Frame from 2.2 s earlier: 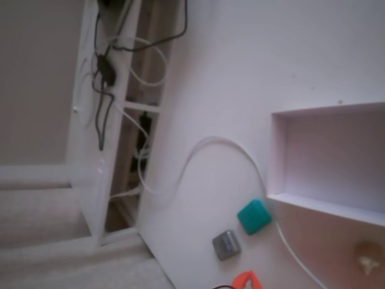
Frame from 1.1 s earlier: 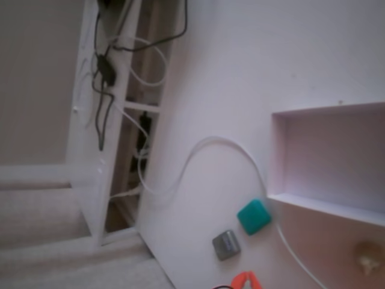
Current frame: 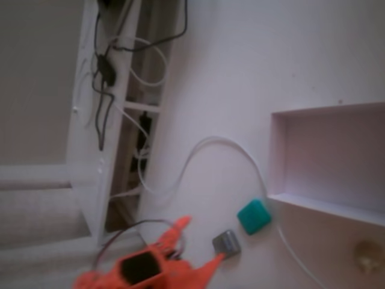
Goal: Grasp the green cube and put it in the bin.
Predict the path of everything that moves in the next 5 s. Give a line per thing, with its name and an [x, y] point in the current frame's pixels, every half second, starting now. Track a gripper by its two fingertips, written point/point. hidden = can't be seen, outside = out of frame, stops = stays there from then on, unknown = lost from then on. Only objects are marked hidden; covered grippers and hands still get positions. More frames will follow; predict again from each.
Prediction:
green cube: [254, 217] [254, 217] [254, 216] [253, 214] [244, 209] [206, 193] [218, 172] [306, 143] [315, 137] stops
orange robot gripper: [190, 218]/[224, 255] [217, 203]/[249, 240] [238, 192]/[268, 227] [240, 198]/[265, 226] [234, 199]/[255, 222] [194, 185]/[218, 202] [203, 164]/[231, 181] [283, 131]/[317, 158] [251, 133]/[297, 158] [106, 260]/[152, 252] [194, 279]/[235, 282]

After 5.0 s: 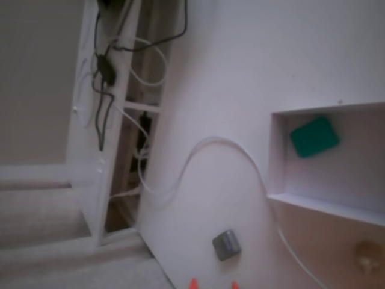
orange robot gripper: [194, 279]/[235, 282] [224, 276]/[248, 279] [245, 279]/[249, 279] stops

